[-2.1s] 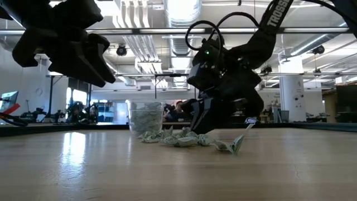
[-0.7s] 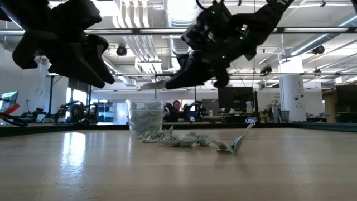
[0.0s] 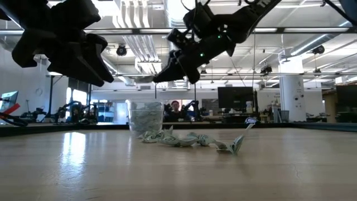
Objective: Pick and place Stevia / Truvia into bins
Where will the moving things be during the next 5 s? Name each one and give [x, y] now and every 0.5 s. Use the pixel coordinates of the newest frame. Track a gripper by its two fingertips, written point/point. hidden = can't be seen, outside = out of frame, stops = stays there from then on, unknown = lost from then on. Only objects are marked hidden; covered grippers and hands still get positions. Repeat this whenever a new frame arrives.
green sweetener packet 1: [144, 80] [147, 99] [148, 105] stops
green sweetener packet 2: [147, 136] [147, 136] [147, 136] [147, 136] [147, 136] [148, 136] [149, 136] [138, 130] [132, 93] [136, 90] [141, 93]
robot's left gripper: [112, 80]/[104, 84] [112, 81]/[104, 84] [115, 78]/[108, 81] [135, 94]/[132, 98] [136, 122]/[138, 126] [142, 133]/[145, 136] [144, 137]/[146, 138] [130, 135]/[130, 135] [127, 96]/[127, 96] [131, 92]/[131, 92] [136, 94]/[136, 94]
robot's right gripper: [155, 80]/[155, 80] [156, 92]/[156, 92] [161, 85]/[161, 83] [202, 83]/[199, 84] [225, 72]/[223, 73] [235, 58]/[233, 59] stops

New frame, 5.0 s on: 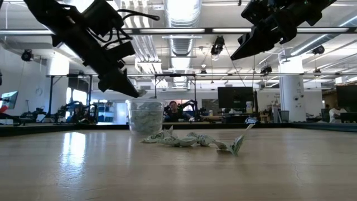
green sweetener packet 2: [141, 93] [141, 99] [142, 106] stops
green sweetener packet 3: [168, 133] [168, 133] [168, 133] [168, 133] [168, 133] [168, 133] [169, 133] [169, 133] [163, 116] [156, 95] [149, 80]
robot's left gripper: [136, 94]/[136, 94] [139, 94]/[139, 94] [139, 88]/[140, 92] [136, 73]/[133, 74] [113, 76]/[104, 76] [109, 79]/[100, 79] stops
robot's right gripper: [234, 58]/[232, 59] [234, 58]/[232, 59] [232, 57]/[230, 58] [219, 67]/[216, 68] [182, 103]/[180, 103] [170, 127]/[165, 126] [174, 129]/[167, 128] [176, 134]/[171, 133] [175, 135]/[174, 135] [172, 112]/[172, 112] [155, 80]/[155, 80]

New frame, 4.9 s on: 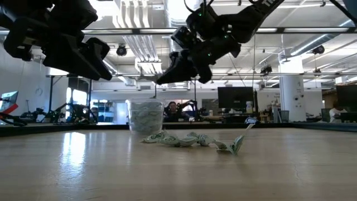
green sweetener packet 3: [151, 78] [143, 89] [145, 94] [146, 99] stops
green sweetener packet 4: [154, 138] [154, 138] [154, 138] [154, 138] [154, 138] [154, 138] [154, 138] [155, 138] [155, 129] [150, 107] [144, 90]
robot's left gripper: [110, 77]/[101, 77] [110, 78]/[101, 78] [109, 79]/[100, 79] [109, 79]/[100, 79] [120, 69]/[112, 69] [142, 99]/[135, 102] [147, 115]/[142, 117] [151, 138]/[149, 141] [151, 141]/[150, 142] [147, 123]/[147, 123] [142, 82]/[142, 82]
robot's right gripper: [159, 82]/[159, 82] [150, 91]/[150, 91] [151, 94]/[151, 94] [153, 94]/[153, 92] [179, 72]/[177, 72] [219, 81]/[216, 83] [238, 76]/[235, 78] [240, 69]/[238, 70] stops

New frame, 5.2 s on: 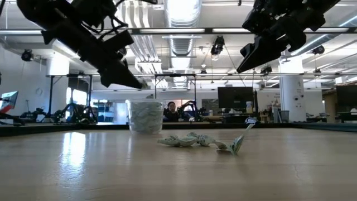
green sweetener packet 4: [142, 85] [144, 89] [145, 97] [145, 103] stops
robot's left gripper: [140, 84]/[140, 84] [141, 90]/[141, 90] [139, 90]/[140, 92] [136, 75]/[136, 76] [128, 72]/[124, 74] [126, 88]/[120, 90] [125, 90]/[119, 93] [122, 94]/[116, 97] stops
robot's right gripper: [241, 71]/[239, 72] [241, 71]/[239, 72] [241, 71]/[239, 72] [249, 53]/[244, 55] [276, 65]/[267, 67] [260, 99]/[243, 101] [261, 122]/[237, 124] [258, 123]/[238, 124] [257, 123]/[237, 123] stops

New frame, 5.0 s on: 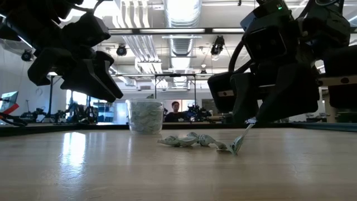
green sweetener packet 5: [233, 143] [230, 143] [225, 137] [208, 99] [168, 55] [143, 69] [140, 88] [143, 101] stops
robot's left gripper: [121, 96]/[115, 99] [118, 99]/[112, 103] [120, 98]/[114, 101] [120, 97]/[114, 100] [121, 96]/[116, 99] [104, 105]/[97, 107] [99, 100]/[91, 102] stops
robot's right gripper: [256, 121]/[238, 121] [244, 156]/[226, 155] [240, 153]/[239, 153] [219, 104]/[219, 104] [169, 56]/[169, 56] [146, 70]/[146, 70] [138, 88]/[138, 88] [145, 99]/[145, 99] [147, 101]/[147, 101] [145, 94]/[144, 96] [145, 78]/[142, 82]

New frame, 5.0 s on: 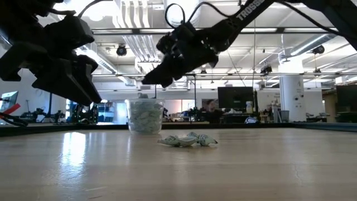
green sweetener packet 6: [202, 140] [202, 140] [202, 140] [202, 140] [202, 140] [198, 136] [190, 114] [170, 88] [160, 83] [155, 91] [151, 99]
robot's left gripper: [99, 100]/[91, 102] [100, 100]/[92, 102] [100, 99]/[93, 101] [102, 97]/[95, 98] [102, 97]/[95, 99] [102, 97]/[95, 98] [102, 97]/[95, 99] [104, 96]/[96, 98] [107, 93]/[99, 94] [104, 97]/[97, 99] [104, 97]/[97, 99]
robot's right gripper: [145, 78]/[142, 82] [191, 75]/[179, 82] [201, 111]/[189, 115] [202, 129]/[192, 130] [201, 133]/[192, 134] [196, 142]/[191, 142] [186, 112]/[186, 112] [163, 78]/[163, 78] [154, 92]/[154, 92] [152, 100]/[152, 100] [150, 93]/[151, 92]

